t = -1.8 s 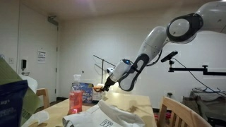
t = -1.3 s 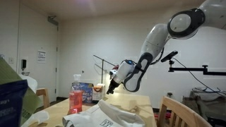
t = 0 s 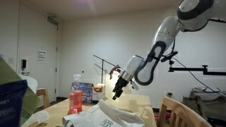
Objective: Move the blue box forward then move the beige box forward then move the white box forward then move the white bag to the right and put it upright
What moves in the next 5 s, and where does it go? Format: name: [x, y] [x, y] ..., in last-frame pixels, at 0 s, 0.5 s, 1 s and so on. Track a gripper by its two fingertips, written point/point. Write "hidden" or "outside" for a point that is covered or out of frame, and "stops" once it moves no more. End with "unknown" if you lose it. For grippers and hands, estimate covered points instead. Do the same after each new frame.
gripper: [114, 92]/[114, 99] [112, 94]/[113, 99] [116, 94]/[117, 96] [118, 97]/[117, 101] [117, 99]/[116, 104] [116, 100]/[114, 103] [114, 103]/[113, 105] [112, 104]/[112, 105] [111, 105]/[112, 105] [109, 105]/[110, 106] [108, 104]/[109, 104]

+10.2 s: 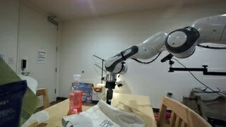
white canvas tote bag: [105, 120] [105, 120] [105, 121] [104, 122] [102, 122] [101, 123] [101, 120] [104, 113] [108, 113] [118, 110] [130, 106]
gripper: [108, 104]/[109, 105] [108, 106]/[110, 106] [108, 108]/[110, 108] [107, 109]/[109, 110] [107, 111]/[108, 111] [108, 112]/[108, 112] [104, 107]/[104, 107] [108, 99]/[108, 99] [115, 102]/[115, 102] [124, 100]/[124, 100] [134, 97]/[135, 97]

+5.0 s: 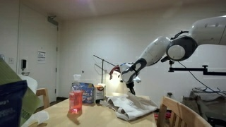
white canvas tote bag: [130, 106] [130, 106] [129, 107] [125, 107] [122, 108] stops
gripper: [134, 97]/[135, 97] [133, 96]/[133, 96] [132, 96]/[132, 96] [129, 96]/[129, 96] [127, 92]/[126, 97] [129, 84]/[129, 91] [127, 80]/[126, 83] [114, 84]/[114, 84] [106, 89]/[106, 89] [103, 97]/[103, 97] [102, 103]/[102, 103]

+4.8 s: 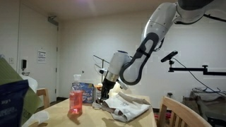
gripper: [101, 101]/[101, 101] [105, 105]/[105, 105] [110, 107]/[112, 109] [110, 101]/[115, 107] [109, 100]/[115, 107] [111, 104]/[119, 111] [114, 107]/[123, 113] [113, 107]/[122, 113] [111, 107]/[120, 113] [111, 108]/[119, 113] [113, 113]/[116, 115]

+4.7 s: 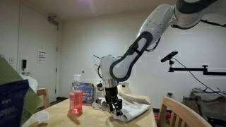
white canvas tote bag: [122, 108] [120, 106] [116, 104] [107, 95] [107, 88] [110, 87] [119, 89] [126, 90] [125, 93] [127, 101] [127, 101]
gripper: [112, 111]/[118, 114] [113, 112]/[114, 113] [101, 96]/[101, 97] [95, 75]/[96, 76] [102, 63]/[102, 64] [101, 55]/[101, 56] [119, 64]/[119, 65] [121, 71]/[122, 71] [122, 73]/[122, 73] [125, 69]/[124, 72] [121, 70]/[119, 74]

